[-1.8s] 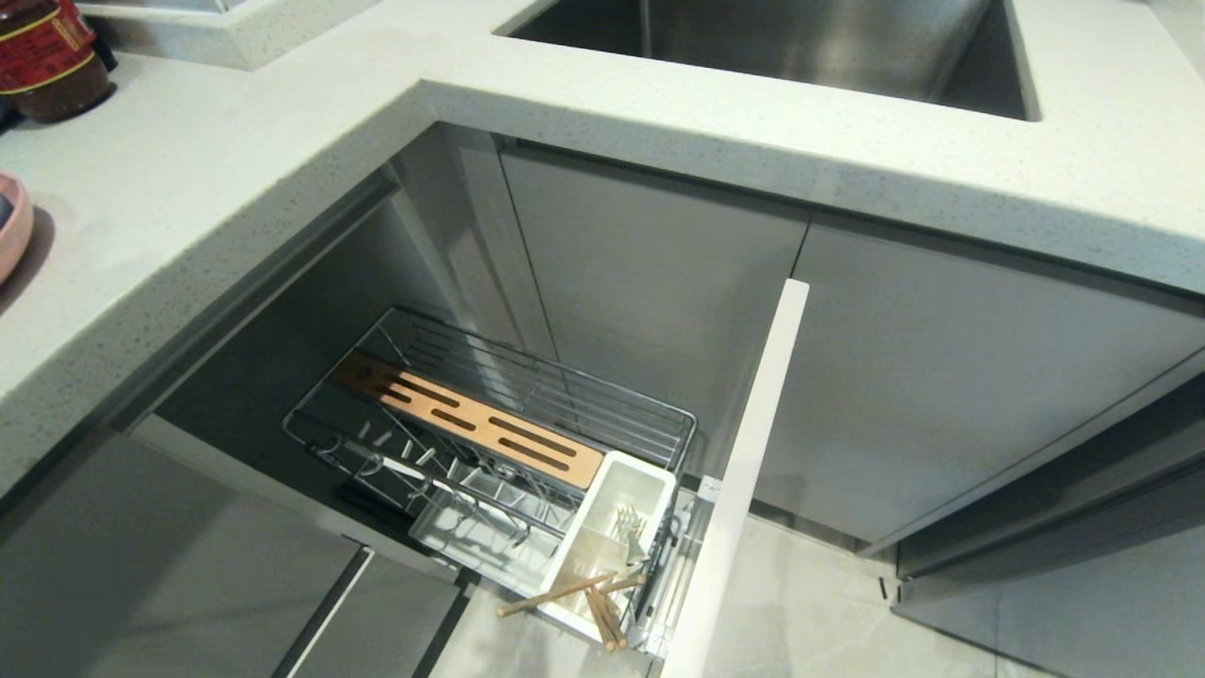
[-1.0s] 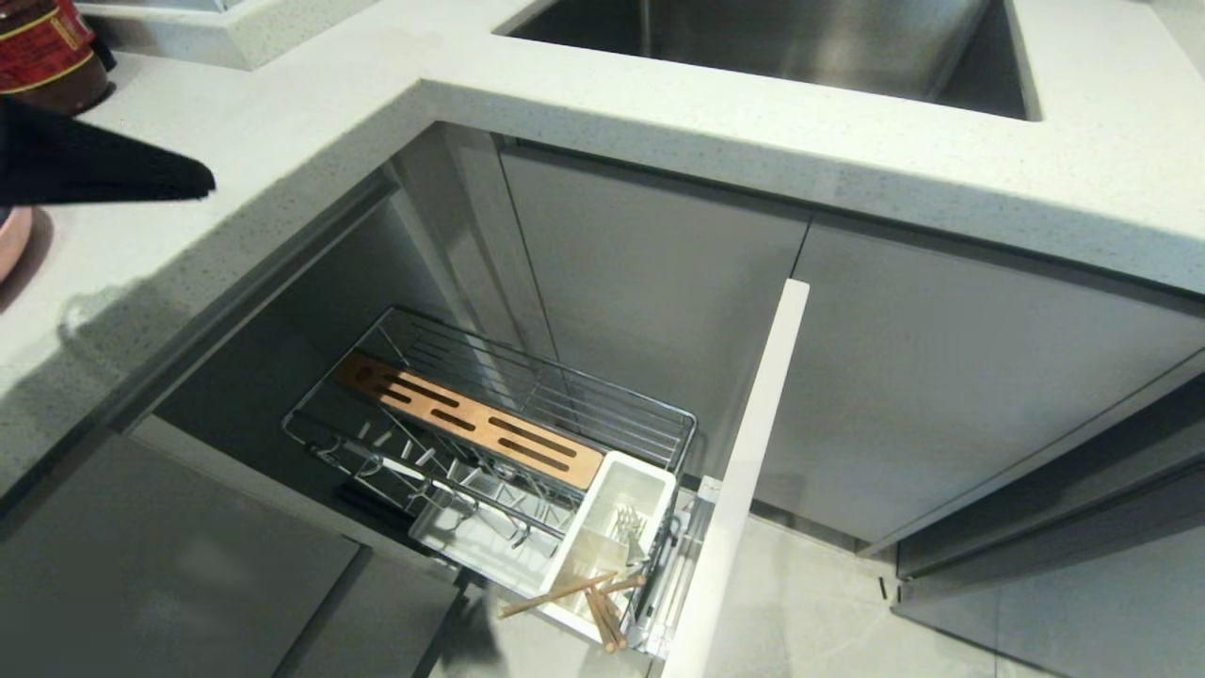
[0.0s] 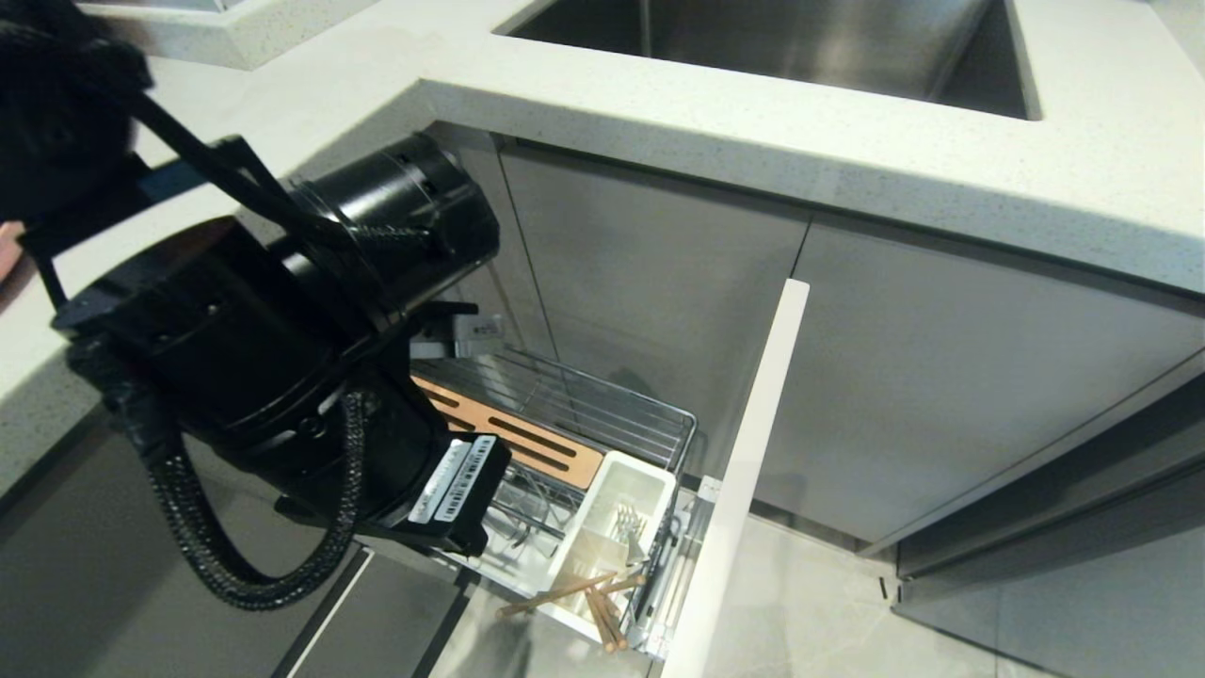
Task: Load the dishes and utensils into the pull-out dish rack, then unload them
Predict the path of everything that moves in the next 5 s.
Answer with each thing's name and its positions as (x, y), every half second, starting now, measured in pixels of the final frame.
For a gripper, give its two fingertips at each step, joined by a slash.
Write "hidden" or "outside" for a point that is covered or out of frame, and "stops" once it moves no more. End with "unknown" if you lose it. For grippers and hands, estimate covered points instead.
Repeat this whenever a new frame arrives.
wooden chopstick: (559, 591) (559, 591) (559, 591) (559, 591) (559, 591) (559, 591) (561, 592) (563, 592) (539, 579) (514, 566) (482, 537)
robot's left gripper: (470, 549)/(472, 549) (462, 578)/(520, 594) (460, 605)/(549, 634) (452, 635)/(555, 658) (466, 629)/(572, 645) (474, 629)/(579, 644) (484, 637)/(570, 649) (526, 648)/(534, 650) (518, 649)/(525, 650) (477, 635)/(484, 637) (419, 605)/(426, 608)

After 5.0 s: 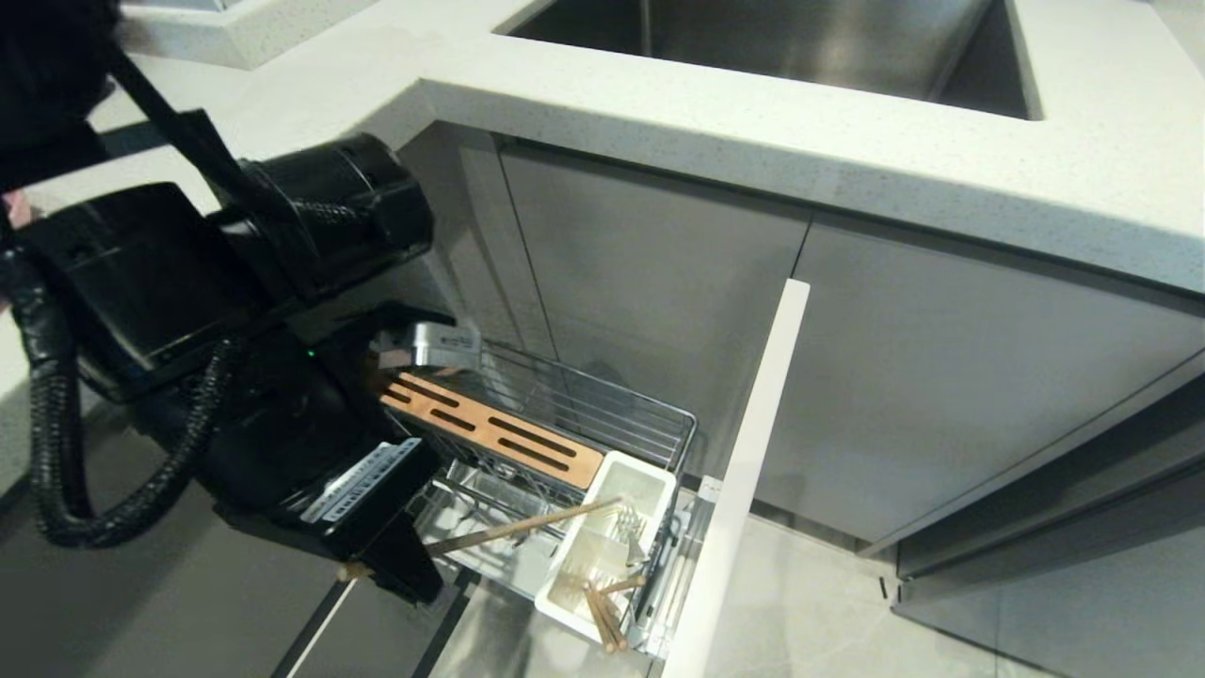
wooden chopstick: (482, 537) (331, 456) (241, 407) hidden hidden hidden hidden hidden hidden hidden hidden
robot's left gripper: (419, 605)/(426, 608) (315, 555)/(321, 559) outside outside outside outside outside outside outside outside outside

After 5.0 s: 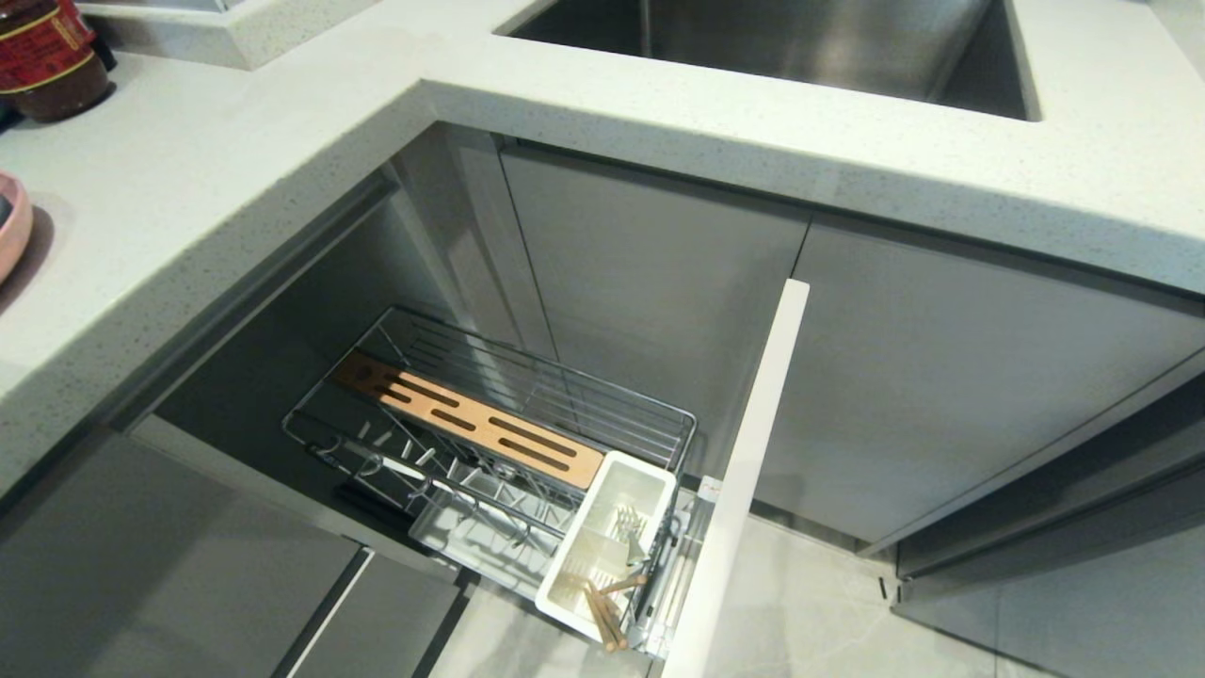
robot's left gripper: outside outside outside outside outside outside (330, 102)/(332, 99) (523, 245)/(525, 243) (691, 413)/(694, 412) (788, 569)/(792, 569) (769, 585)/(772, 586)

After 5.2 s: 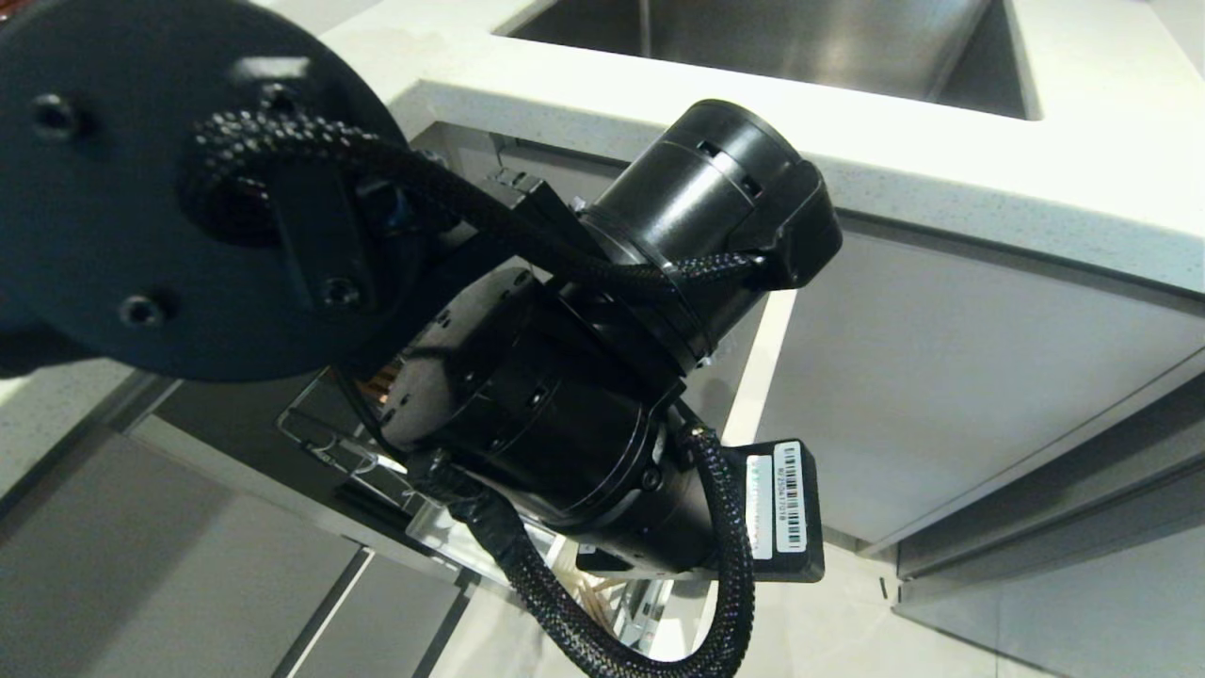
pull-out dish rack drawer: (540, 478) (512, 466) (471, 446) (428, 425) (393, 406) (360, 387) (343, 379) stops
robot's left gripper: (753, 572)/(756, 572) (705, 515)/(707, 515) (621, 446)/(623, 446) (540, 383)/(543, 383) (450, 334)/(452, 334) (360, 304)/(363, 304) (331, 290)/(333, 290) (336, 292)/(339, 292) (361, 281)/(363, 281) (106, 137)/(108, 135) outside

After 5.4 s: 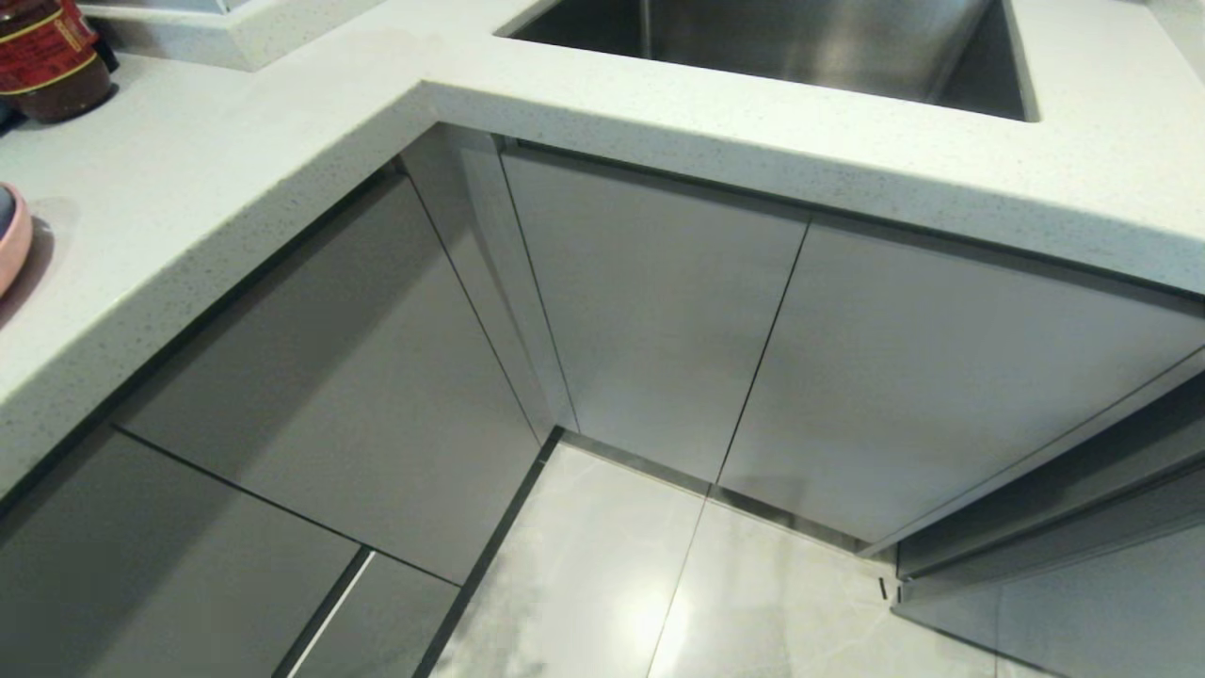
wooden chopstick: hidden hidden hidden hidden hidden hidden (62, 350) (95, 356) (134, 363) (169, 369) (169, 369)
pull-out dish rack drawer: (337, 377) (337, 377) (337, 377) (343, 379) (377, 395) (414, 425) (432, 459) (441, 475) (449, 488) (456, 501) (456, 501)

